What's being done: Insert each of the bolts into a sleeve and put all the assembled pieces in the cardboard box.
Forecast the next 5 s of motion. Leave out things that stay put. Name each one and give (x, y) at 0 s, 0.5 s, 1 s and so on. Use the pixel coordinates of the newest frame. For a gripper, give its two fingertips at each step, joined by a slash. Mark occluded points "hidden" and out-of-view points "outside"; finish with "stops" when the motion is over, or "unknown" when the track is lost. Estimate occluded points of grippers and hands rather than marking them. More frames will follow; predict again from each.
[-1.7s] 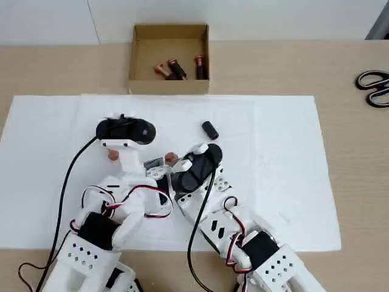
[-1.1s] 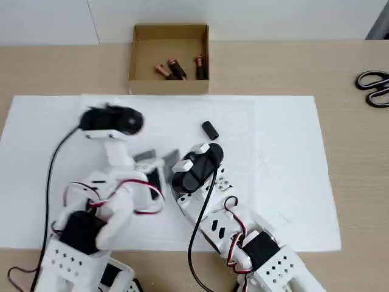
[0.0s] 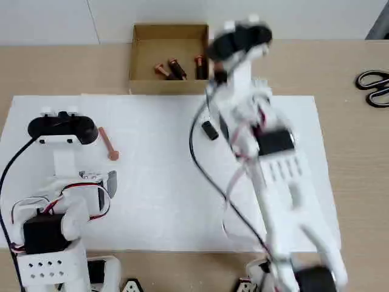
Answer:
copper bolt: (219, 72) hidden hidden hidden hidden (187, 68) (187, 68) (187, 68) hidden (187, 68) (187, 68)
black sleeve: (221, 77) hidden hidden hidden hidden (189, 72) (189, 72) (189, 72) hidden hidden hidden
left gripper: (83, 173)/(114, 172) (89, 172)/(120, 172) (93, 171)/(124, 173) stops
right gripper: (226, 74)/(213, 79) (211, 60)/(199, 64) (198, 51)/(187, 54) (200, 57)/(187, 62) (214, 59)/(199, 62) (229, 62)/(211, 65) (234, 77)/(216, 79) (220, 98)/(202, 102) (213, 115)/(194, 120) (213, 122)/(193, 128) (215, 126)/(199, 132)

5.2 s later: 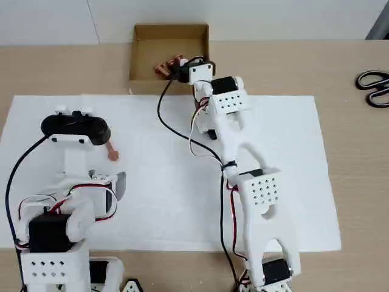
black sleeve: (211, 131) (227, 128) (230, 142) (229, 151) (227, 153) (230, 153) (234, 151) (238, 149) (242, 146) stops
left gripper: (93, 171)/(124, 173) (93, 171)/(124, 173) (93, 171)/(124, 173) (93, 171)/(124, 173) (93, 171)/(124, 173) (93, 171)/(124, 173) (93, 166)/(122, 167) (92, 158)/(120, 156) (91, 149)/(117, 146) (93, 147)/(114, 143) (96, 149)/(110, 146)
right gripper: (216, 127)/(202, 132) (232, 124)/(219, 127) (236, 138)/(221, 140) (236, 147)/(220, 150) (234, 149)/(219, 151) (236, 148)/(222, 151) (240, 146)/(226, 149) (244, 144)/(230, 146) (248, 141)/(234, 143) stops

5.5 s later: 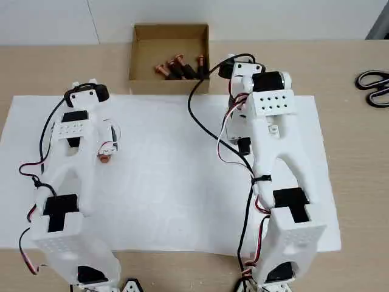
copper bolt: (103, 147) (108, 140) (113, 134) hidden hidden hidden (142, 148) stops
left gripper: (99, 150)/(107, 149) (102, 144)/(109, 146) (105, 137)/(112, 142) (120, 141)/(121, 148) (134, 145)/(134, 152) (134, 142)/(134, 156) (112, 129)/(125, 148) (89, 122)/(105, 133) (64, 129)/(84, 122) (98, 142)/(119, 125) (116, 145)/(136, 124)

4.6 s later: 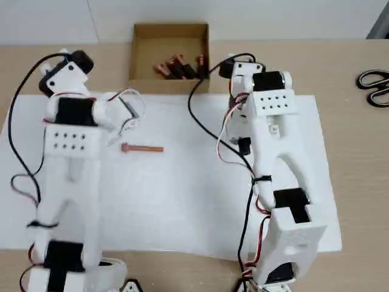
copper bolt: (142, 148) (142, 148) (142, 148) (142, 148) (141, 151) (135, 159) (130, 154) (128, 162) stops
thin white paper sheet: (163, 176) (163, 176) (163, 176) (163, 176) (161, 179) (152, 190) stops
left gripper: (108, 145)/(128, 126) (119, 145)/(137, 124) (121, 150)/(140, 127) (123, 155)/(142, 131) (126, 164)/(142, 144) (126, 160)/(133, 153) (123, 152)/(130, 147) (124, 159)/(132, 159) (125, 155)/(134, 156) stops

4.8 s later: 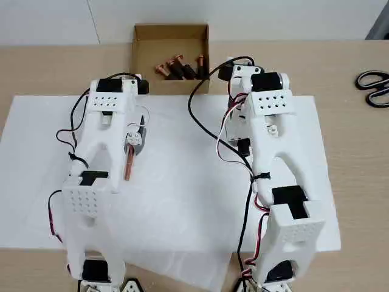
copper bolt: (129, 161) (129, 161) (126, 142) (123, 123) (120, 105) (125, 118) (130, 128) (157, 141) (170, 150) (170, 156) (169, 161)
black sleeve: (244, 147) (244, 147) (242, 143) (240, 139) (238, 136) (208, 149) (186, 159) (177, 170) (177, 170) hidden hidden
left gripper: (126, 153)/(136, 155) (126, 156)/(136, 157) (121, 137)/(132, 138) (116, 118)/(129, 119) (111, 99)/(126, 100) (116, 111)/(130, 109) (120, 119)/(134, 116) (143, 130)/(157, 127) (157, 138)/(171, 136) (159, 146)/(172, 144) (161, 153)/(174, 151)
right gripper: (250, 142)/(236, 144) (250, 142)/(236, 144) (248, 139)/(233, 142) (246, 136)/(231, 141) (244, 134)/(228, 139) (215, 143)/(201, 149) (191, 151)/(177, 159) (182, 162)/(167, 171) stops

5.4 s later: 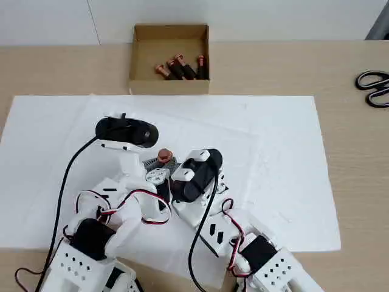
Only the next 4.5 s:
copper bolt: (169, 165) (172, 168) (174, 170) (179, 165) (199, 134) (213, 97) (208, 53) hidden hidden (187, 68)
black sleeve: hidden (174, 172) (175, 173) (180, 168) (200, 138) (215, 102) (210, 57) hidden hidden (190, 72)
left gripper: (160, 159)/(174, 158) (160, 161)/(182, 161) (142, 158)/(169, 156) (122, 157)/(153, 153) (95, 167)/(128, 164) (74, 175)/(108, 172) stops
right gripper: (179, 165)/(166, 173) (181, 164)/(167, 172) (181, 164)/(166, 173) (185, 158)/(170, 167) (205, 131)/(190, 137) (220, 97)/(204, 102) (210, 51)/(197, 55) (196, 48)/(186, 52) (198, 55)/(185, 59) (205, 44)/(189, 49)

